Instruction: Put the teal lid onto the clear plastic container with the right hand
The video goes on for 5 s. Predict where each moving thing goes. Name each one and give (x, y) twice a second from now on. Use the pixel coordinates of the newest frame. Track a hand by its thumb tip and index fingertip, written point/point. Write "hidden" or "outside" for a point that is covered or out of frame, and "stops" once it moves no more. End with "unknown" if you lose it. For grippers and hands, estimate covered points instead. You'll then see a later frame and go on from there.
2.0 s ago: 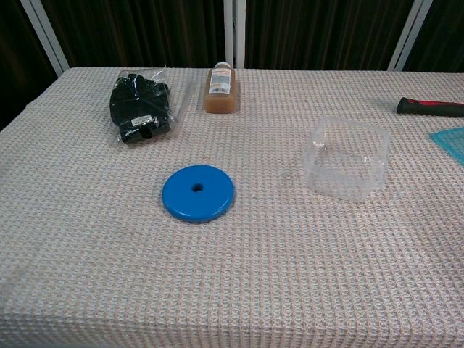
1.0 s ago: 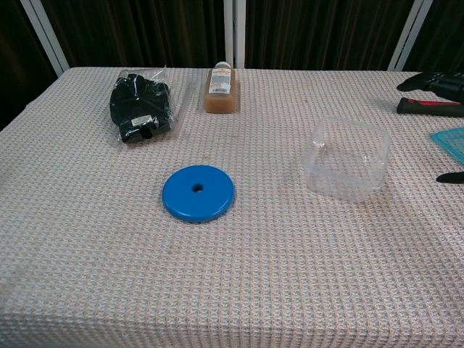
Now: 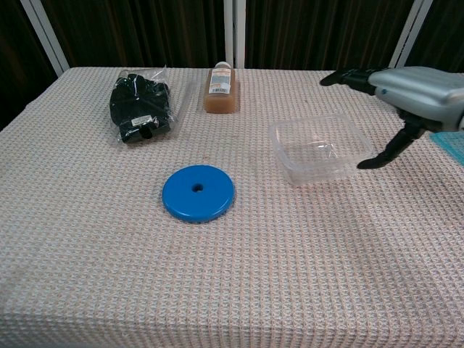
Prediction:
teal lid: (463, 145) (463, 145) (463, 143) (463, 140) (463, 138) (410, 151) (409, 163) (408, 171) (407, 175) stops
right hand: (357, 167)/(320, 83) outside outside outside (463, 170)/(439, 107) (417, 184)/(379, 120) (405, 196)/(378, 130) (422, 192)/(387, 126) (428, 198)/(386, 138) (420, 205)/(376, 147) (413, 202)/(375, 148)

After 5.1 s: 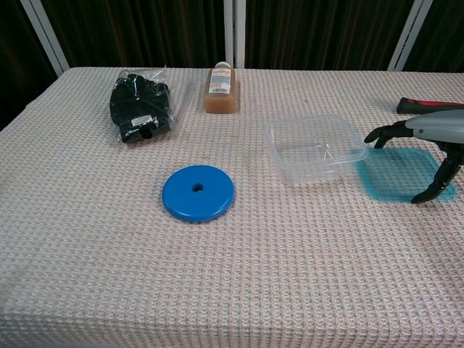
teal lid: (404, 174) (389, 150) (352, 133) (325, 131) (314, 135) stops
right hand: (412, 202)/(375, 148) (395, 180)/(359, 134) (360, 163)/(324, 115) (333, 160)/(298, 115) (321, 164)/(287, 120) (323, 165)/(289, 121) (329, 165)/(294, 116) (334, 165)/(291, 102) (356, 165)/(314, 105) (366, 170)/(330, 116) (364, 176)/(329, 121)

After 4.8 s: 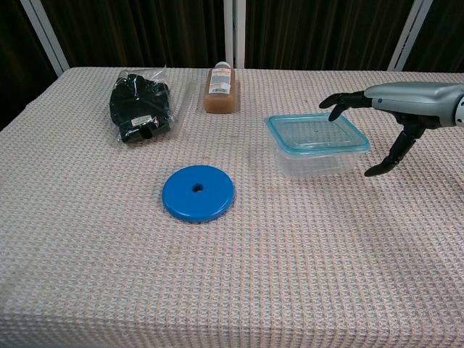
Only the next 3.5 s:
right hand: (365, 175)/(330, 120) (364, 178)/(328, 122) (341, 168)/(298, 109) (322, 184)/(279, 125) (330, 182)/(285, 119) (353, 216)/(303, 154) (345, 220)/(295, 159) (389, 167)/(345, 91)

